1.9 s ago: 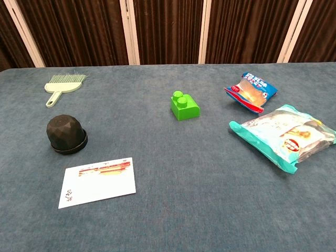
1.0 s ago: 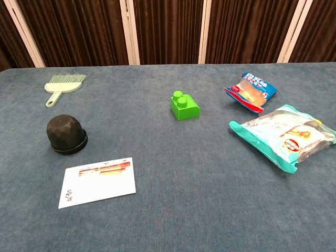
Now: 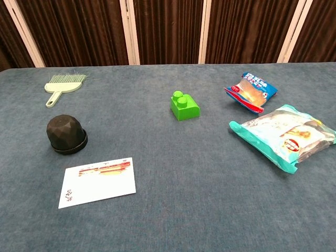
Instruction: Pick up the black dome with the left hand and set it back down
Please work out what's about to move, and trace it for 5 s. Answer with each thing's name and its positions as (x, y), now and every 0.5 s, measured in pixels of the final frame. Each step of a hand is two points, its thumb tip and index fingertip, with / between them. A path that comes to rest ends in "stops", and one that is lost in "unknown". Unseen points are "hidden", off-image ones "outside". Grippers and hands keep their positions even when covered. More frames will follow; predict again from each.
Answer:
black faceted dome cover: (66, 133) (66, 133) (66, 133) (66, 133) (67, 132) (69, 133) (69, 134) (67, 122) (76, 78) (97, 30) (102, 32)
black round base tray: (69, 141) (69, 141) (69, 141) (69, 141) (70, 141) (72, 141) (73, 142) (72, 130) (82, 87) (102, 38) (107, 41)
left robot hand with orange fingertips: outside (13, 141)/(15, 86) (39, 148)/(38, 97) (61, 156)/(59, 109) (72, 156)/(70, 112) (76, 154)/(73, 112) (75, 152)/(73, 113) (74, 140)/(72, 100) (85, 96)/(81, 58) (105, 43)/(98, 22) (110, 45)/(102, 22)

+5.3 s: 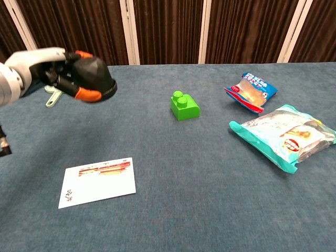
black faceted dome cover: (93, 77) hidden (85, 61) (98, 25) (81, 68) (94, 93) (94, 118) (93, 126) (93, 127) (94, 124) (96, 121)
black round base tray: (98, 89) hidden (90, 72) (105, 37) (87, 80) (99, 104) (98, 126) (96, 134) stops
left robot hand with orange fingertips: (101, 96)/(92, 56) outside (94, 79)/(82, 42) (107, 43)/(95, 10) (89, 87)/(74, 47) (100, 111)/(91, 72) (100, 134)/(96, 99) (99, 143)/(100, 108) (97, 142)/(98, 103) (96, 135)/(97, 99) (95, 125)/(97, 96)

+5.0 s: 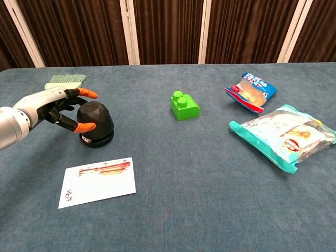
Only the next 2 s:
black faceted dome cover: (96, 121) (114, 104) (133, 117) (138, 126) (138, 126)
left robot hand with orange fingertips: (95, 125)/(97, 96) (113, 109)/(115, 79) (134, 124)/(135, 93) (130, 132)/(133, 92) (103, 100)/(108, 52)

